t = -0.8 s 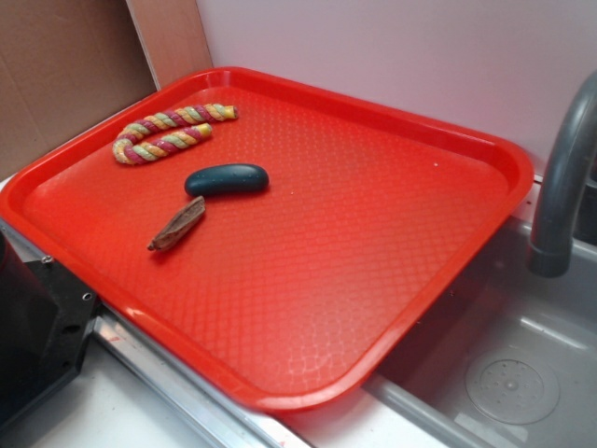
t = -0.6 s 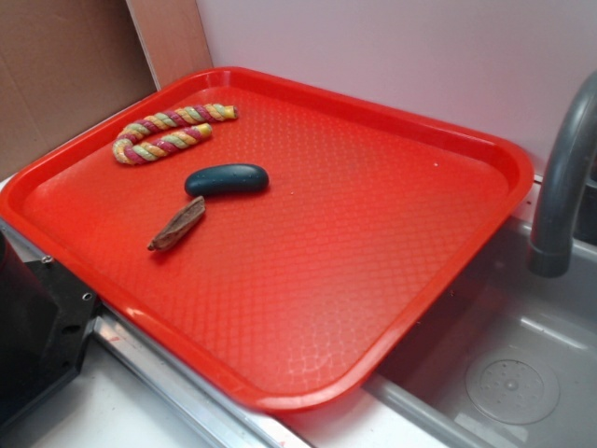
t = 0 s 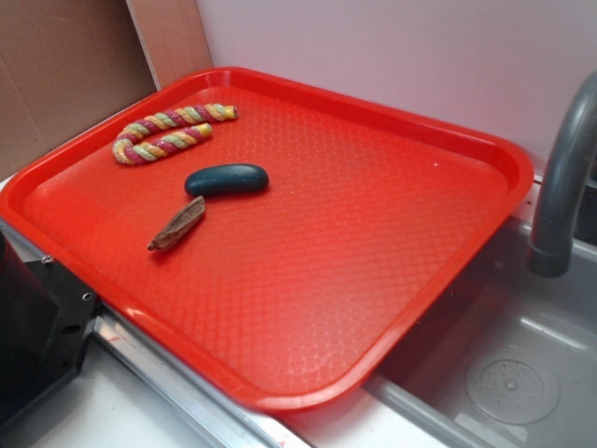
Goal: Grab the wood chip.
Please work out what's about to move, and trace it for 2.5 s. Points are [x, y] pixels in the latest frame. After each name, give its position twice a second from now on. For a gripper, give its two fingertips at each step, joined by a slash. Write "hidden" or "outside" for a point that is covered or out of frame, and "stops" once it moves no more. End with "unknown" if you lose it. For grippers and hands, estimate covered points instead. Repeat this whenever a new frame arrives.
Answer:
robot's right gripper: outside [19, 79]/[97, 62] [86, 170]/[162, 169] [122, 231]/[193, 237] [162, 242]/[205, 246] [175, 234]/[209, 237]

